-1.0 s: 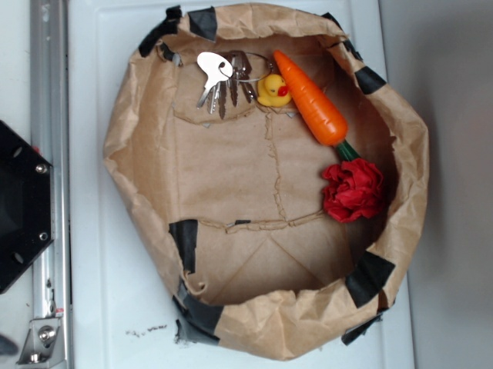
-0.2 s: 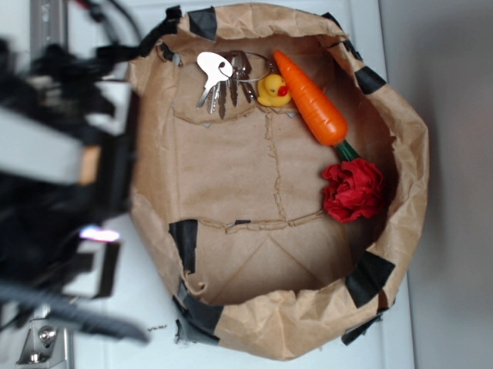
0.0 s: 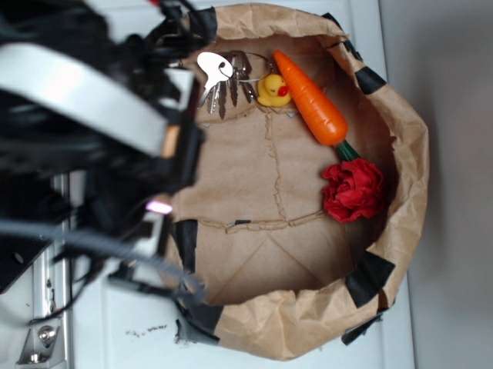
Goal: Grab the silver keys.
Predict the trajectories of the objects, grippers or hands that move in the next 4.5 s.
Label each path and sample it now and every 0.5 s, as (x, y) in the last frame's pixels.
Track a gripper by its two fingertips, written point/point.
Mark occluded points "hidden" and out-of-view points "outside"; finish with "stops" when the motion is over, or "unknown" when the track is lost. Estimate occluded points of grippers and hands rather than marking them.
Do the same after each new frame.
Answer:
yellow rubber duck: (273, 91) (273, 91) (274, 91) (275, 91) (276, 91) (276, 92) (278, 93) (279, 95) (282, 99) (276, 93)
robot's right gripper: (186, 149)/(162, 248) (209, 139)/(186, 232) (266, 135)/(251, 213) (259, 111)/(249, 178) (265, 82)/(257, 148) (269, 65)/(261, 130) (266, 61)/(258, 124) (262, 81)/(258, 121) (254, 94)/(250, 120) (232, 103)/(229, 120)

